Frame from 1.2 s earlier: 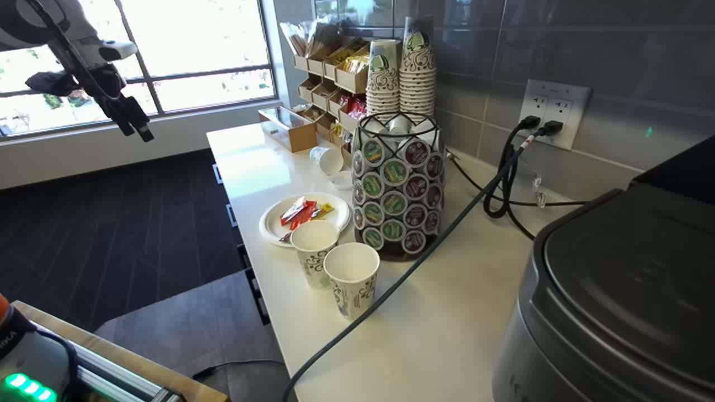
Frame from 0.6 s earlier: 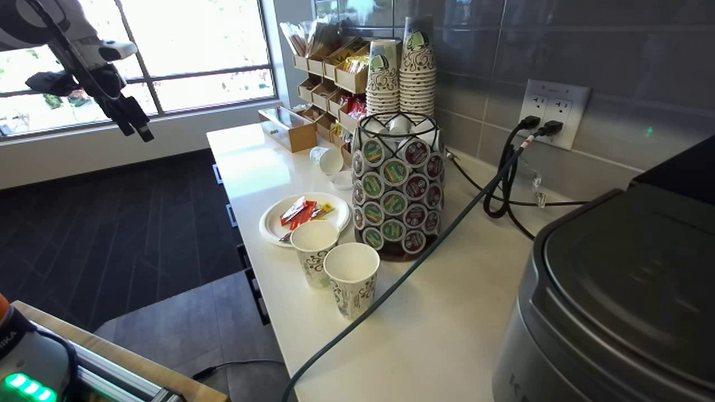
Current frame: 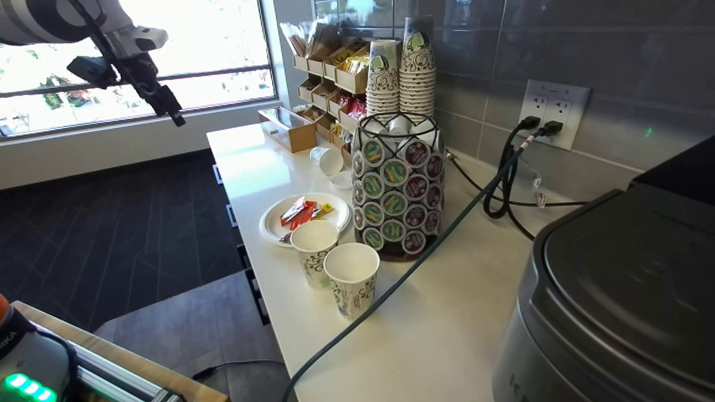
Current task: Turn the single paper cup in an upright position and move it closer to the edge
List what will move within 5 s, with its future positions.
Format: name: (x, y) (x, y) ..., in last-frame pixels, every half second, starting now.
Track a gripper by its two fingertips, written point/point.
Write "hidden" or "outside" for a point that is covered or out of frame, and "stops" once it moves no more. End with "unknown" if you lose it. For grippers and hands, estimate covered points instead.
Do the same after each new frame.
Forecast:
white patterned paper cup: (326, 160) (326, 160) (326, 160) (326, 160) (326, 160) (326, 160) (329, 160) (330, 159) (319, 153) (309, 146) (295, 141)
gripper: (181, 125)/(162, 116) (248, 127)/(226, 118) (281, 135)/(259, 125) (292, 140)/(270, 130) (296, 140)/(275, 128) (316, 147)/(297, 134) (329, 155)/(310, 142) (332, 159)/(319, 148) (325, 149)/(322, 146) (316, 142)/(314, 141) (283, 137)/(281, 137)

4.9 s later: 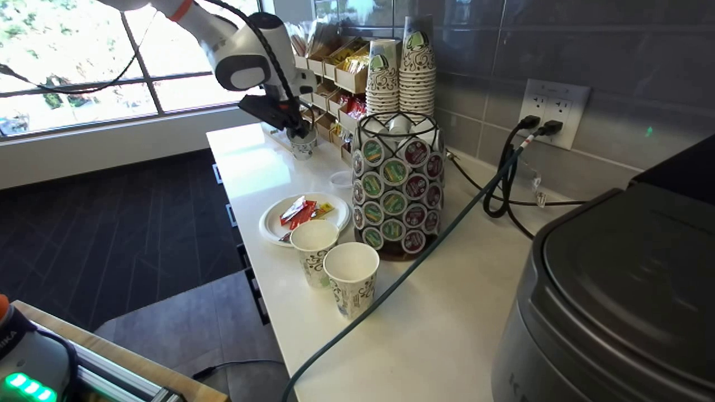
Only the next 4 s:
white patterned paper cup: (302, 141) (278, 143) (254, 145) (246, 150) (249, 155) (251, 160) stops
gripper: (296, 138)/(294, 137) (253, 137)/(251, 137) (238, 143)/(236, 143) (244, 152)/(242, 152) (249, 144)/(238, 147) (284, 118)/(259, 119) (280, 119)/(252, 113) (270, 106)/(239, 98) (266, 98)/(232, 89)

